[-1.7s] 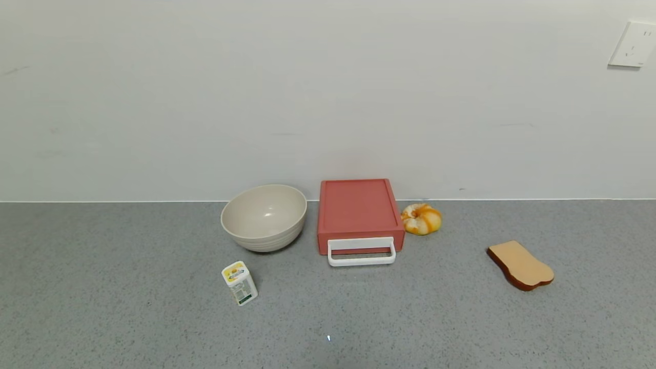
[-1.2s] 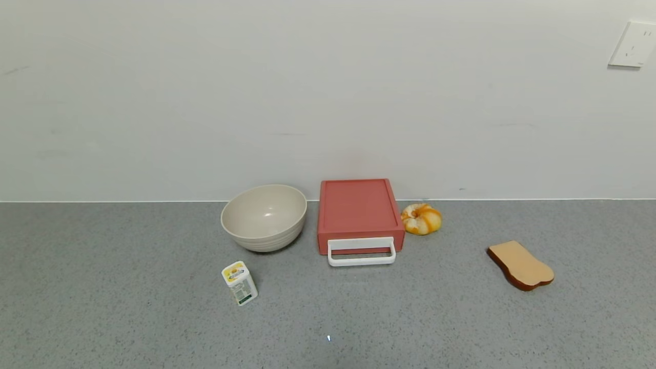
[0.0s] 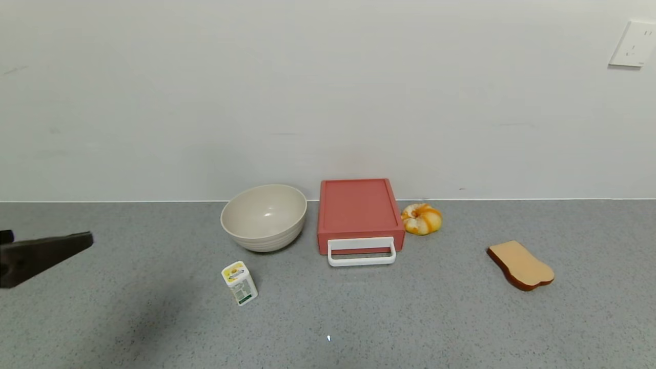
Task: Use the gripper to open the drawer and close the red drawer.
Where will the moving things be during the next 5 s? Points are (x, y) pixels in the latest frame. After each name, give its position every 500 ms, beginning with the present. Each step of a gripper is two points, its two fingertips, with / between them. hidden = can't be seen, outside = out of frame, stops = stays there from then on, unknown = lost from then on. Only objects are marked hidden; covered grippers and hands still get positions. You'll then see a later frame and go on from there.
robot's left gripper: (20, 248)/(96, 252) (124, 220)/(192, 216) (232, 237)/(295, 233) (301, 249)/(359, 247) (336, 257)/(386, 256) (341, 258)/(387, 257) (339, 251)/(384, 250) (341, 250)/(384, 249) (339, 251)/(382, 249) (339, 253)/(381, 252) (339, 259)/(382, 259)

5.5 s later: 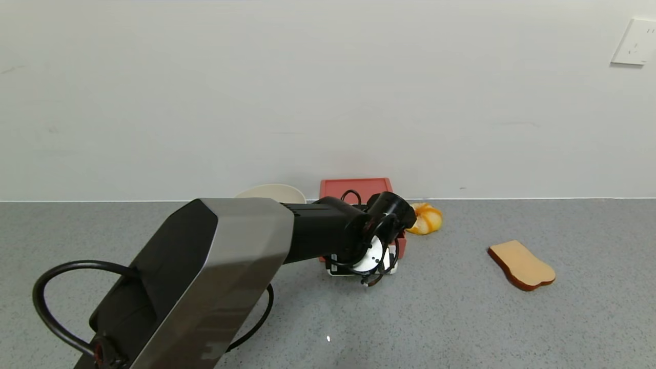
red drawer with white handle: (361, 229) (362, 235) (362, 243) (364, 253) (365, 264) (367, 275) (369, 286) stops
robot's left gripper: (338, 268)/(382, 269) (336, 278)/(381, 279) (336, 292)/(383, 292) (337, 306)/(387, 307) (340, 316)/(391, 316) (340, 330)/(393, 331) (341, 340)/(396, 341) (340, 340)/(396, 340) (339, 335)/(396, 334) (322, 301)/(386, 302) (307, 262)/(367, 261)

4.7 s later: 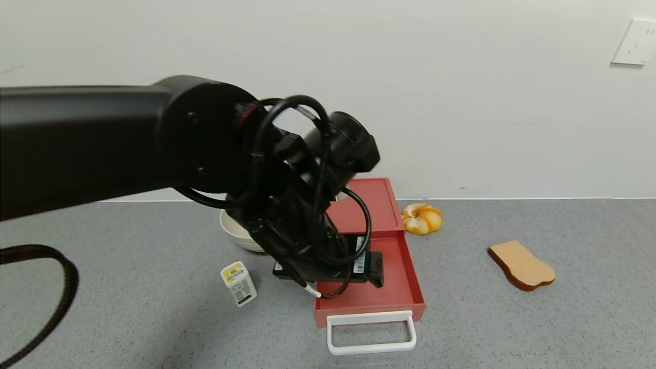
robot's left gripper: (316, 288)/(382, 291) (306, 254)/(360, 256) (278, 232)/(324, 234) (274, 231)/(321, 232) (275, 231)/(324, 231) (277, 243)/(338, 236) (296, 271)/(361, 263) (329, 310)/(395, 306) (336, 353)/(403, 351) outside outside

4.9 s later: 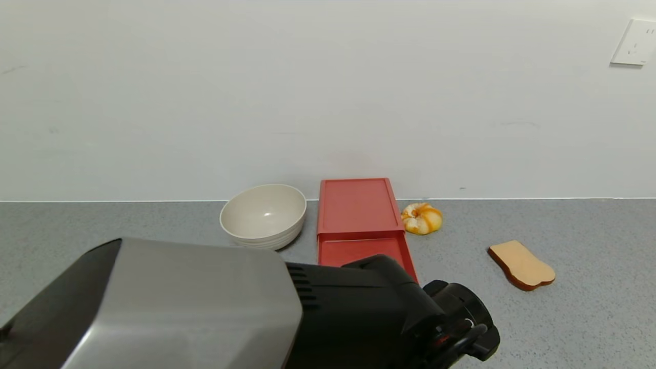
red drawer with white handle: (369, 286) (369, 286) (369, 284) (368, 281) (368, 277) (366, 269) (365, 260) (364, 249) (362, 239) (361, 231) (360, 226)
robot's left gripper: outside (347, 365)/(406, 361) (345, 367)/(404, 364) (343, 363)/(400, 359) (340, 354)/(396, 350) (337, 341)/(391, 337) (335, 328)/(388, 325) (334, 315)/(385, 313) (332, 298)/(380, 296) (332, 287)/(378, 286) (333, 277)/(378, 277)

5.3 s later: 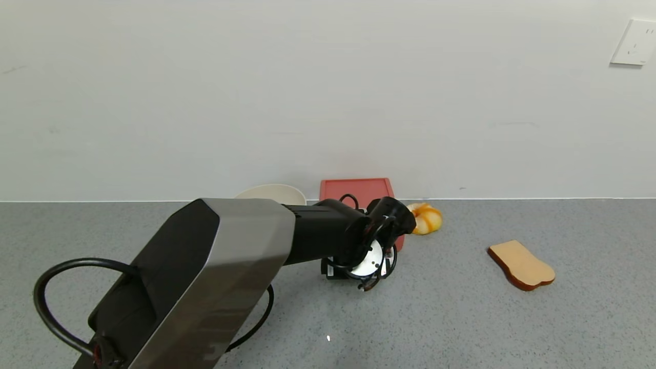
robot's left gripper: (332, 271)/(376, 271) (330, 269)/(374, 269) (325, 271)/(369, 273) (296, 262)/(349, 268) (247, 216)/(310, 224) (194, 180)/(257, 188) (104, 180)/(174, 188) outside/(47, 221) outside outside outside

